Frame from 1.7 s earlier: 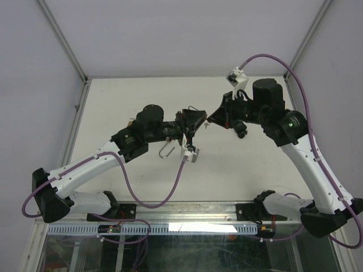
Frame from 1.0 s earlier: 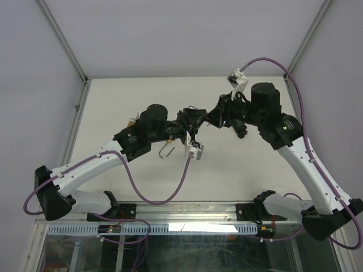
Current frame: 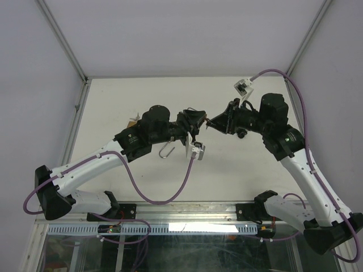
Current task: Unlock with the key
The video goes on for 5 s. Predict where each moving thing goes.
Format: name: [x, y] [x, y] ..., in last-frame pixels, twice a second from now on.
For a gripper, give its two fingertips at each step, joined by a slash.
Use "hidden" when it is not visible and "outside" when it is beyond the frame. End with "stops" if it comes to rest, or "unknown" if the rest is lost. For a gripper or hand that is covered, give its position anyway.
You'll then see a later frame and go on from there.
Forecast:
small brass padlock with key: [200, 116] [198, 115] [196, 113] [195, 112] [196, 112] [199, 116] [202, 116] [203, 115] hidden [196, 159] [196, 159]
robot's left gripper: [205, 116]/[204, 121] [205, 116]/[204, 121] [204, 114]/[203, 119] [200, 112]/[199, 116] [200, 113]/[199, 117] [203, 118]/[202, 122] [205, 115]/[205, 120] [204, 110]/[205, 115] [198, 143]/[198, 147] [199, 149]/[200, 166] [194, 122]/[202, 141]
robot's right gripper: [208, 122]/[209, 121] [207, 120]/[207, 120] [205, 118]/[205, 118] [200, 116]/[200, 116] [199, 118]/[199, 118] [201, 121]/[209, 122] [202, 126]/[209, 122] [199, 126]/[209, 118] [218, 123]/[234, 117] [224, 127]/[243, 122] [252, 107]/[272, 113]

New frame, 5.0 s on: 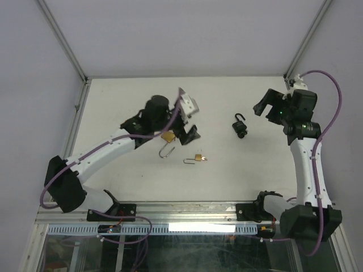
robot's left gripper: [191, 117]/[199, 136] [110, 128]/[129, 127] [104, 140]/[123, 136] [99, 143]/[117, 137] [98, 142]/[117, 136] [91, 138]/[111, 132] [93, 135]/[113, 130] [100, 134]/[119, 131] [101, 134]/[120, 130] [102, 133]/[121, 130] [105, 133]/[124, 131]
robot's right gripper: [255, 107]/[274, 114] [268, 124]/[282, 137] [266, 134]/[279, 148] [268, 132]/[281, 146] [269, 137]/[283, 149] [268, 138]/[282, 149] [267, 136]/[282, 146] [267, 133]/[282, 143] [267, 132]/[282, 142] [267, 132]/[282, 142] [269, 130]/[285, 140]

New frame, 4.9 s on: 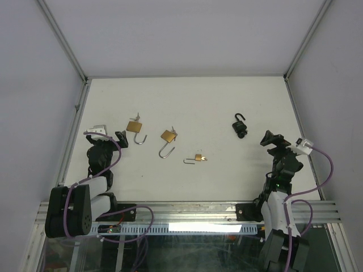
robot's right gripper: [269, 130]/[284, 140] [269, 131]/[285, 141] [269, 131]/[285, 141] [269, 131]/[285, 141] [269, 131]/[285, 141] [270, 130]/[286, 140] [269, 132]/[285, 141] [269, 132]/[284, 142] [269, 132]/[284, 142] [268, 134]/[283, 144] [271, 140]/[281, 155]

